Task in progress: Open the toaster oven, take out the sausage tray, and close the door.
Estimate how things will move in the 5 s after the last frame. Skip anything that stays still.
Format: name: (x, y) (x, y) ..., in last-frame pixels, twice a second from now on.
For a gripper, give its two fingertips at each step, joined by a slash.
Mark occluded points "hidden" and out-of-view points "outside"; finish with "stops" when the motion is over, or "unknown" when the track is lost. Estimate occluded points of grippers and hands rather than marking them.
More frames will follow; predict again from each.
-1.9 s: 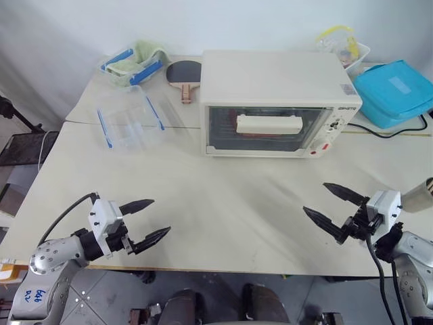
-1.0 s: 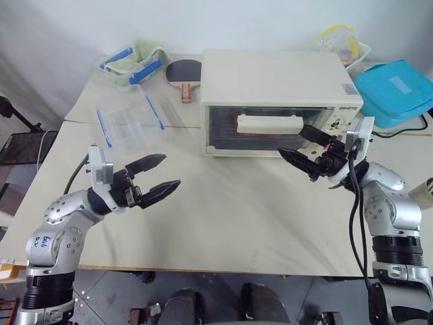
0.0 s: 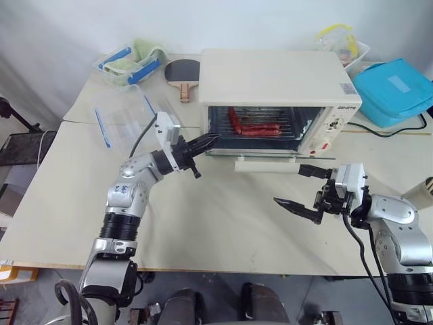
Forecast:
glass oven door with white handle: (264, 158) (265, 177) (262, 179) (260, 180) (257, 181) (253, 180) (252, 179) (252, 179) (253, 180) (258, 180) (258, 180)
metal baking tray: (254, 125) (262, 125) (259, 125) (257, 125) (254, 124) (250, 121) (250, 129) (251, 143) (251, 160) (247, 167) (245, 163)
red sausage: (234, 121) (242, 121) (240, 121) (237, 121) (235, 121) (232, 119) (232, 127) (234, 142) (234, 158) (228, 166) (226, 162)
red sausage: (260, 127) (268, 127) (265, 127) (263, 127) (260, 125) (255, 120) (255, 128) (258, 143) (259, 159) (253, 165) (252, 162)
red sausage: (260, 133) (269, 133) (266, 133) (264, 133) (260, 131) (257, 126) (258, 135) (261, 150) (261, 167) (256, 174) (255, 170)
left gripper: (220, 134)/(221, 137) (228, 165)/(228, 168) (211, 165)/(217, 174) (195, 164)/(206, 180) (191, 164)/(204, 182) (200, 156)/(211, 175) (203, 143)/(213, 161) (200, 139)/(209, 154) (195, 146)/(203, 158) (204, 160)/(201, 163) (199, 164)/(196, 169)
right gripper: (287, 167)/(273, 198) (333, 206)/(311, 230) (306, 174)/(287, 196) (280, 142)/(263, 161) (263, 134)/(257, 143) (258, 131)/(257, 136) (259, 140)/(259, 144) (261, 155)/(262, 160) (260, 173)/(262, 178) (256, 179)/(258, 183) (255, 175)/(257, 180)

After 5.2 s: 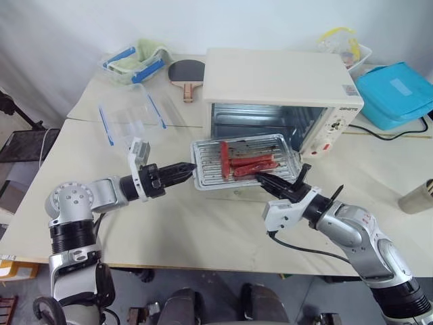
glass oven door with white handle: (258, 180) (258, 180) (258, 180) (256, 180) (255, 180) (257, 178) (261, 155) (268, 129) (271, 129) (267, 128) (260, 128)
metal baking tray: (244, 162) (237, 164) (235, 167) (208, 176) (175, 184) (139, 188) (137, 182) (166, 191) (218, 195) (241, 196) (244, 200)
red sausage: (225, 160) (219, 162) (218, 165) (189, 179) (153, 193) (124, 199) (124, 195) (148, 201) (195, 199) (221, 197) (229, 201)
red sausage: (252, 160) (244, 161) (244, 164) (213, 173) (177, 180) (146, 182) (145, 176) (172, 187) (221, 194) (245, 196) (252, 200)
red sausage: (255, 169) (248, 170) (247, 172) (217, 182) (182, 191) (153, 191) (152, 186) (177, 197) (220, 205) (244, 208) (253, 212)
left gripper: (197, 165)/(194, 172) (210, 156)/(205, 161) (207, 164)/(204, 168) (181, 178)/(179, 182) (149, 193)/(148, 197) (119, 201)/(121, 205) (120, 197)/(121, 201) (145, 200)/(144, 205) (191, 196)/(189, 200) (209, 194)/(206, 197) (204, 198)/(201, 202)
right gripper: (254, 173)/(256, 178) (248, 175)/(250, 179) (247, 177)/(249, 181) (280, 175)/(278, 181) (313, 178)/(309, 185) (309, 197)/(309, 200) (310, 158)/(310, 161) (324, 155)/(317, 170) (331, 195)/(320, 226) (338, 211)/(326, 245) (342, 213)/(327, 244)

